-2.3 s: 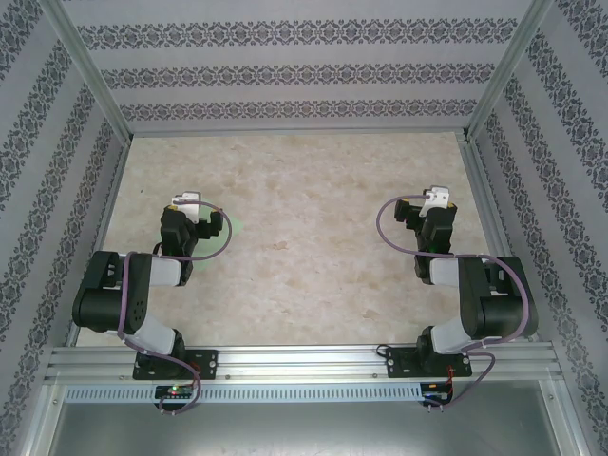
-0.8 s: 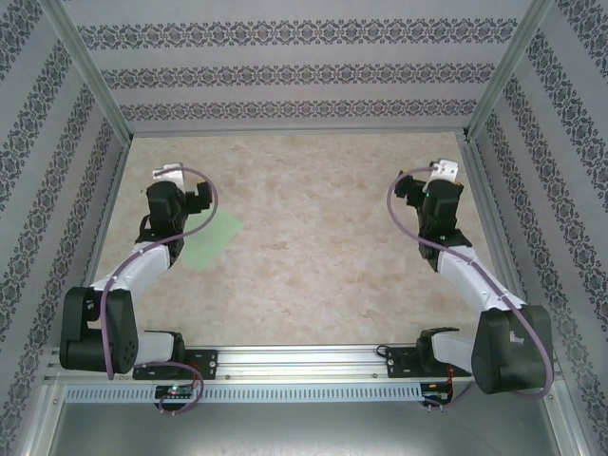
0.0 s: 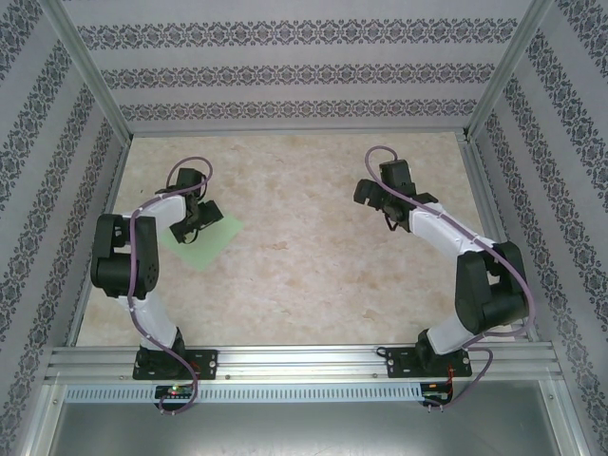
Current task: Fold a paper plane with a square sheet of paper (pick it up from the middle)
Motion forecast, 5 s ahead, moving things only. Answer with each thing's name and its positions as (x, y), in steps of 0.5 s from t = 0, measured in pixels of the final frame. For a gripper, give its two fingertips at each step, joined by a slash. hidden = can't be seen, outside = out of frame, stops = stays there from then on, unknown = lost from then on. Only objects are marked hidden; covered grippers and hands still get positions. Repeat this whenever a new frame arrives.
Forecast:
light green paper sheet: (201, 232) (247, 229) (292, 226) (293, 227) (294, 228) (312, 230) (329, 236) (333, 237) (334, 237) (334, 237) (325, 235)
robot's left gripper: (188, 235)/(213, 219) (217, 215)/(242, 204) (296, 216)/(320, 208) (251, 206)/(274, 191) (217, 217)/(240, 198) stops
robot's right gripper: (362, 191)/(392, 201) (363, 195)/(393, 205) (377, 200)/(407, 212) (321, 207)/(351, 205) (280, 211)/(303, 206) (309, 220)/(334, 221) (327, 240)/(358, 238) (316, 238)/(342, 222) (321, 246)/(345, 230) (324, 243)/(345, 231) (316, 237)/(325, 235)

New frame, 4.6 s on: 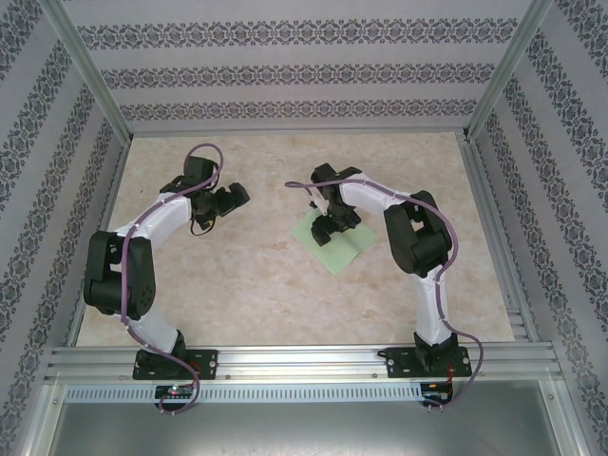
light green paper sheet: (334, 237) (322, 234) (310, 231) (306, 230) (308, 229) (309, 228) (307, 227) stops
robot's left gripper: (217, 219)/(243, 201) (219, 219)/(245, 202) (229, 226)/(256, 210) (238, 227)/(265, 212) (277, 235)/(291, 226) (292, 234)/(301, 226) (297, 234)/(303, 228) (299, 233)/(301, 231) (297, 238)/(299, 236) (296, 238)/(299, 236) (275, 233)/(287, 227)
robot's right gripper: (324, 242)/(344, 231) (305, 234)/(313, 233) (289, 222)/(297, 224) (306, 228)/(326, 231) (307, 226)/(328, 231) (307, 221)/(326, 230) (306, 220)/(322, 230) (304, 220)/(320, 229) (308, 225)/(322, 232) (309, 228)/(320, 232) (310, 230)/(321, 233)

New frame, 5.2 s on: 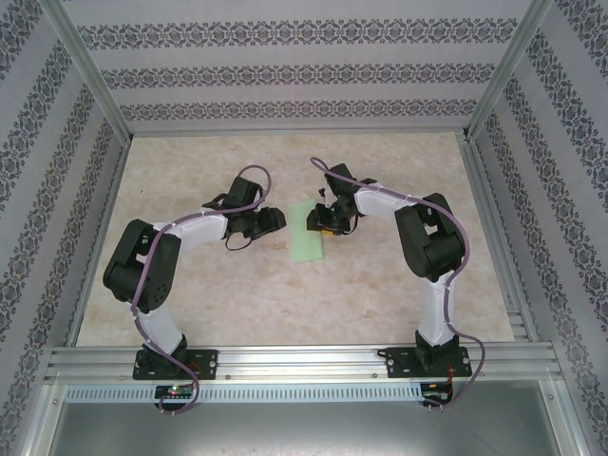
robot's left gripper: (270, 230)/(283, 225) (270, 228)/(281, 223) (271, 228)/(281, 223) (275, 228)/(284, 224) (273, 226)/(282, 222) (273, 226)/(282, 223) (274, 227)/(282, 223) (293, 231)/(297, 229) stops
robot's right gripper: (311, 230)/(322, 233) (311, 230)/(323, 233) (311, 230)/(323, 233) (311, 231)/(323, 234) (311, 231)/(323, 234) (311, 232)/(323, 234) (311, 232)/(323, 235) (312, 232)/(323, 235) (312, 233)/(323, 235) (315, 228)/(331, 232) (315, 221)/(315, 221)

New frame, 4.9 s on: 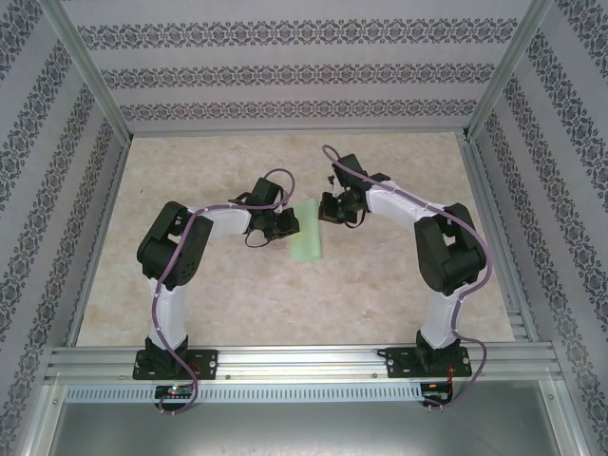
robot's right gripper: (321, 219)/(321, 219) (307, 227)/(308, 227) (305, 234)/(305, 234) (311, 234)/(311, 234) (324, 230)/(324, 230) (305, 225)/(305, 225) (323, 219)/(324, 220) (304, 207)/(304, 207) (313, 211)/(313, 211) (324, 193)/(324, 193) (310, 210)/(310, 210)

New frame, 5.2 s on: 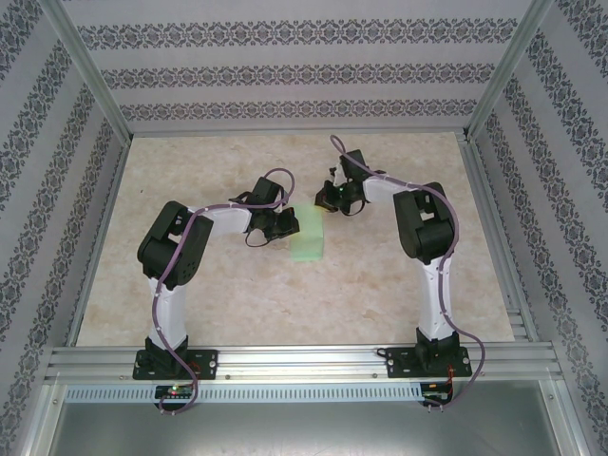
light green paper sheet: (306, 231) (306, 231) (306, 231) (306, 231) (306, 231) (306, 231) (305, 231) (304, 234) (300, 238) (297, 242) (296, 243)
robot's left gripper: (295, 233)/(296, 233) (295, 233)/(296, 233) (295, 234)/(296, 233) (295, 234)/(295, 234) (295, 234)/(295, 234) (295, 234)/(295, 234) (296, 232)/(296, 232) (289, 230)/(296, 227) (265, 244)/(275, 240) (255, 250)/(261, 248) (292, 259)/(293, 259)
robot's right gripper: (316, 205)/(316, 205) (321, 208)/(321, 208) (313, 237)/(313, 237) (314, 243)/(314, 243) (314, 246)/(314, 246) (311, 250)/(311, 250) (319, 258)/(319, 258) (315, 237)/(315, 237) (307, 253)/(307, 253) (296, 247)/(296, 247) (304, 244)/(304, 245)

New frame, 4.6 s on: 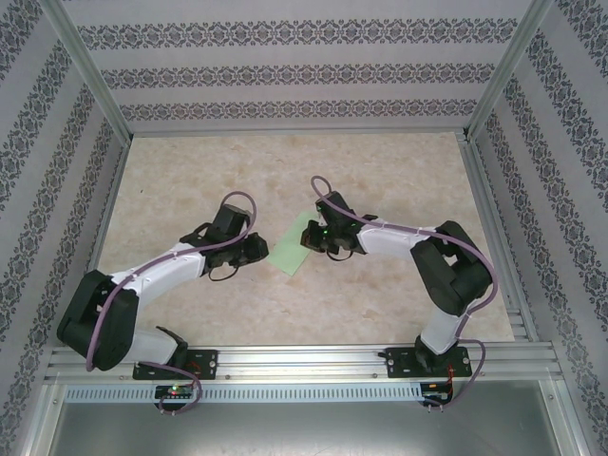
robot's left gripper: (261, 253)/(265, 252) (294, 260)/(294, 260) (296, 262)/(297, 261) (295, 262)/(295, 262) (292, 264)/(292, 264) (292, 264)/(292, 264) (292, 264)/(292, 264) (300, 253)/(301, 253) (309, 252)/(309, 252) (306, 258)/(306, 258) (297, 270)/(297, 270)
robot's right gripper: (302, 244)/(302, 244) (303, 246)/(303, 246) (302, 251)/(302, 251) (303, 251)/(303, 251) (310, 241)/(310, 241) (322, 226)/(322, 226) (326, 213)/(326, 213) (316, 236)/(316, 236) stops

